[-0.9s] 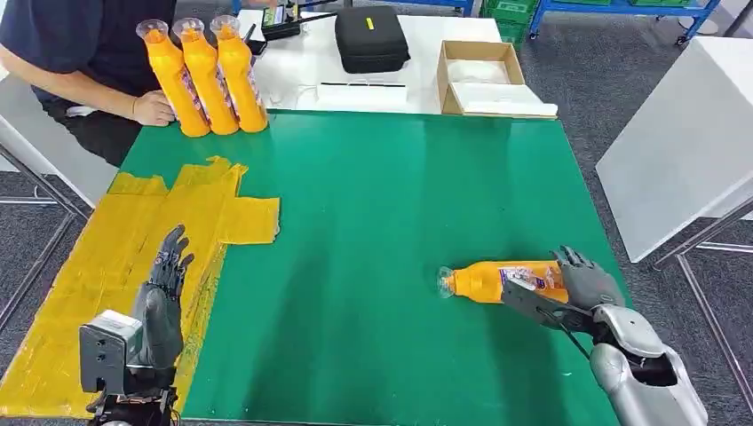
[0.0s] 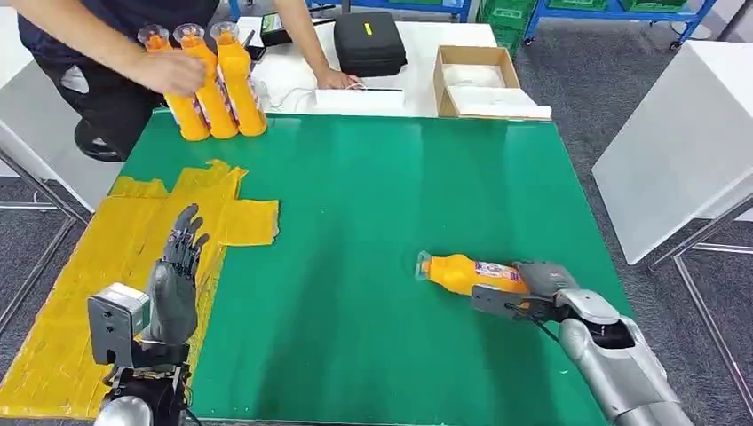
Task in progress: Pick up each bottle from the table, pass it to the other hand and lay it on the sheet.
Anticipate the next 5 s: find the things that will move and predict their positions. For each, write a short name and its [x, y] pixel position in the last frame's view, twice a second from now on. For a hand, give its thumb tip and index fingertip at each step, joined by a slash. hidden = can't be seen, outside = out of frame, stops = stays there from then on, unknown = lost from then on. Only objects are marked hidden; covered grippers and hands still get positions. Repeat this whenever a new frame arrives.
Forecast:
orange juice bottle: [481, 277] [435, 287] [428, 295] [388, 284] [346, 308] [326, 338] [308, 364] [296, 373] [283, 386] stops
left robot hand: [161, 264]/[194, 206] [202, 305]/[274, 262] [209, 313]/[278, 277] [237, 337]/[280, 281] [292, 376]/[287, 281] [289, 388]/[292, 275] [286, 400]/[297, 270] [287, 414]/[307, 273] [292, 424]/[329, 283] [295, 423]/[336, 296] [298, 422]/[330, 343]
right robot hand: [500, 308]/[512, 265] [451, 333]/[459, 282] [439, 341]/[448, 290] [397, 339]/[414, 277] [364, 362]/[368, 291] [354, 388]/[346, 314] [344, 411]/[327, 335] [332, 420]/[317, 344] [328, 424]/[305, 352] stops
human hand on the right: [327, 88]/[352, 87] [324, 87]/[335, 89] outside outside outside outside outside outside outside outside outside

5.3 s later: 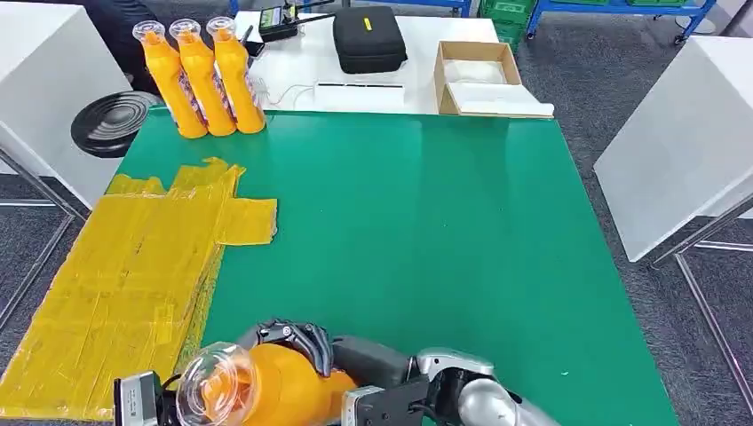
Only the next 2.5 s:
orange juice bottle: [278, 388] [281, 368] [253, 346] [216, 324] [191, 304] [198, 295]
left robot hand: [300, 421]/[326, 372] [315, 402]/[313, 339] [262, 383]/[270, 315] [224, 356]/[239, 295] [217, 329]/[234, 278] [220, 322]/[239, 267]
right robot hand: [329, 424]/[300, 346] [382, 424]/[339, 347] [427, 423]/[396, 341] [463, 423]/[441, 343] [474, 424]/[452, 354] [471, 424]/[446, 357]

